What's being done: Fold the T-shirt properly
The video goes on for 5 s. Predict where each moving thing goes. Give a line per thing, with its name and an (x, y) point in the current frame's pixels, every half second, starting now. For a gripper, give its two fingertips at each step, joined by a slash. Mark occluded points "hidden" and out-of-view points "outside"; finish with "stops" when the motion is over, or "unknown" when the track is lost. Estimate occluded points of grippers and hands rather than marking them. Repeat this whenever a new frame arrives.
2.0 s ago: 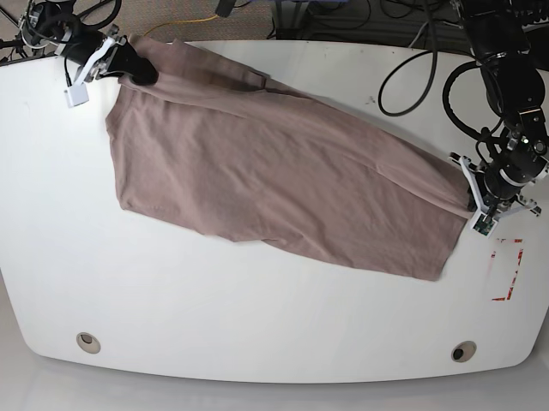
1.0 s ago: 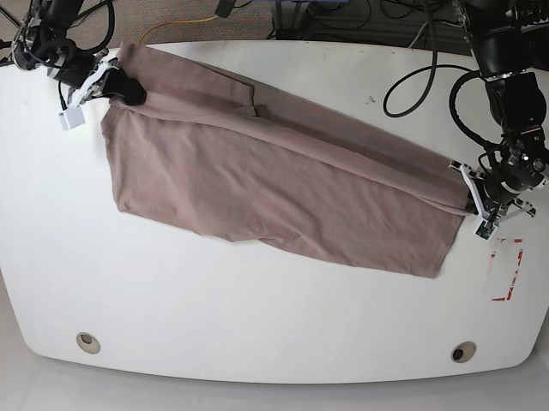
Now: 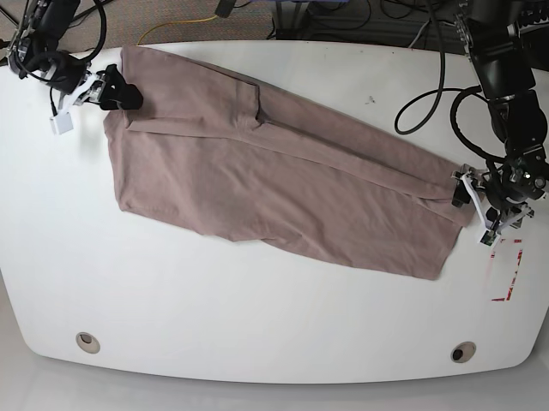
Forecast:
dusty pink T-shirt: (278, 160) (278, 160) (278, 160) (278, 160) (278, 158) (277, 153) (276, 147) (275, 132) (279, 119) stops
robot's left gripper: (485, 224)/(457, 211) (491, 232)/(463, 219) (487, 219)/(460, 208) (488, 226)/(460, 216) (483, 209)/(456, 200) (467, 195)/(465, 194) (470, 146)/(468, 146) (466, 97)/(464, 96) (483, 90)/(458, 77) (503, 111)/(475, 97) (523, 153)/(494, 142)
robot's right gripper: (136, 109)/(119, 109) (124, 88)/(109, 83) (125, 76)/(107, 69) (133, 76)/(116, 69) (133, 75)/(117, 69) (128, 64)/(128, 64) (98, 96)/(98, 96) (84, 94)/(83, 94) (94, 82)/(86, 81) (92, 85)/(68, 86) (100, 128)/(76, 130)

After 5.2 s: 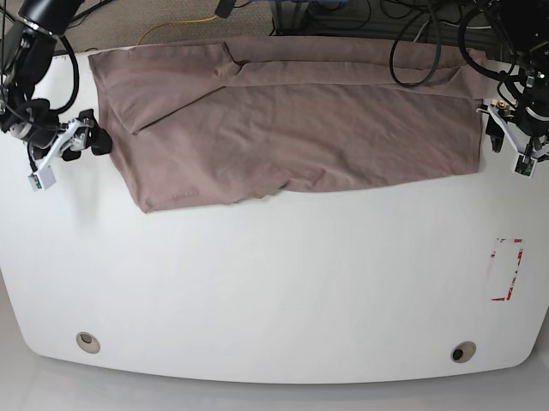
dusty pink T-shirt: (280, 117) (280, 117) (280, 117) (281, 117) (283, 117) (283, 116) (283, 116) (286, 121) (288, 134) (290, 135) (293, 124)
robot's left gripper: (527, 166)/(498, 156) (536, 174)/(507, 164) (540, 169)/(511, 160) (540, 172)/(511, 163) (526, 177)/(499, 176) (491, 182)/(465, 178) (475, 173)/(449, 167) (462, 174)/(460, 174) (474, 195)/(472, 194) (477, 193)/(475, 192) (478, 189)/(476, 189)
robot's right gripper: (102, 149)/(76, 152) (112, 195)/(88, 196) (132, 204)/(107, 205) (157, 208)/(134, 209) (157, 204)/(152, 204) (155, 203)/(154, 203) (155, 202)/(153, 202) (153, 201)/(152, 201) (141, 220)/(140, 221) (117, 206)/(115, 206) (131, 165)/(130, 166)

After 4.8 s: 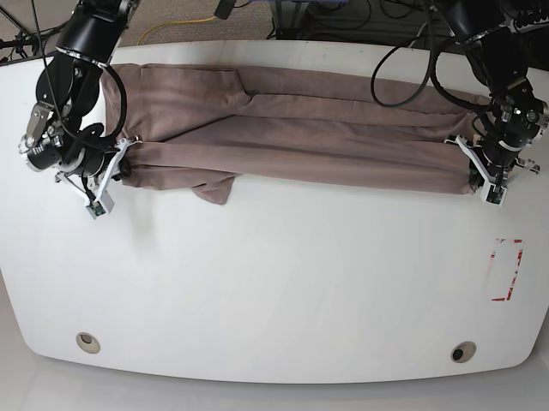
dusty pink T-shirt: (293, 127) (294, 120) (299, 118) (303, 116) (305, 116) (305, 116) (309, 117) (318, 119) (323, 120) (318, 118) (316, 117)
robot's left gripper: (478, 189)/(476, 188) (479, 188)/(477, 187) (484, 168)/(481, 167) (503, 183)/(474, 171) (529, 187)/(500, 180) (507, 172)/(480, 169) (493, 171)/(489, 171) (508, 185)/(505, 185) (519, 181)/(516, 180) (532, 147)/(519, 142) (538, 182)/(516, 177)
robot's right gripper: (125, 176)/(124, 177) (128, 145)/(126, 145) (141, 113)/(130, 117) (149, 105)/(123, 113) (148, 111)/(123, 119) (152, 114)/(127, 122) (154, 112)/(129, 120) (159, 107)/(155, 108) stops

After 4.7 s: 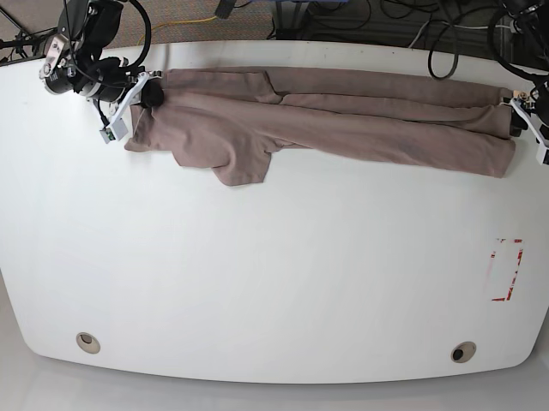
dusty pink T-shirt: (316, 117) (316, 117) (316, 117) (316, 117) (317, 118) (320, 119) (324, 117) (328, 117) (334, 118) (339, 122) (341, 124)
robot's left gripper: (537, 147)/(515, 141) (525, 184)/(504, 181) (507, 184)/(487, 182) (511, 178)/(492, 176) (502, 182)/(482, 179) (497, 187)/(495, 186) (518, 180)/(516, 180) (535, 179)/(532, 178) (535, 181)/(533, 180) (541, 192)/(539, 192) (547, 195)/(525, 195)

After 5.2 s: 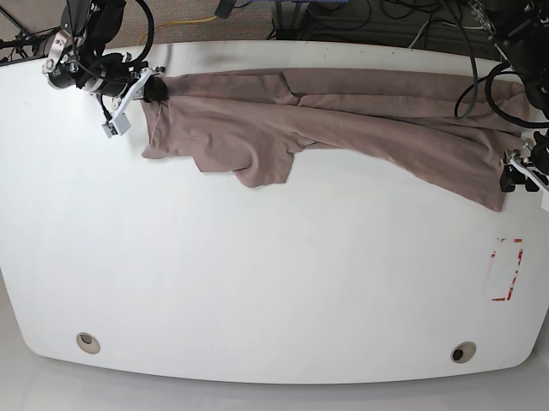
robot's left gripper: (529, 200)/(508, 200) (513, 209)/(492, 209) (491, 212)/(487, 212) (504, 221)/(503, 221) (531, 206)/(530, 206) (537, 158)/(536, 158) (530, 133)/(525, 132) (547, 157)/(524, 149) (547, 152)/(524, 145) (535, 133)/(515, 127) (537, 133)/(518, 128)
robot's right gripper: (161, 99)/(157, 100) (164, 99)/(161, 99) (164, 100)/(160, 101) (164, 101)/(160, 102) (163, 105)/(159, 106) (163, 105)/(159, 106) (163, 106)/(160, 107) (153, 120)/(132, 122) (180, 154)/(159, 162) (211, 164)/(192, 172) (231, 177)/(213, 182)

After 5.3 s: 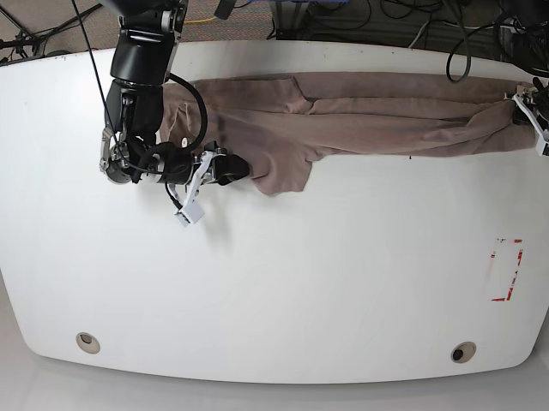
robot's left gripper: (537, 134)/(518, 129) (537, 135)/(519, 130) (531, 135)/(513, 129) (531, 135)/(512, 129) (530, 135)/(512, 129) (530, 134)/(512, 129) (530, 134)/(512, 129) (523, 137)/(505, 130) stops
robot's right gripper: (244, 177)/(232, 181) (239, 179)/(238, 179) (223, 190)/(199, 193) (236, 179)/(215, 181) (241, 176)/(238, 177) (234, 173)/(233, 173) (227, 142)/(226, 143) (210, 129)/(209, 129) (185, 115)/(172, 120) (210, 116)/(192, 127) (236, 118)/(228, 122)

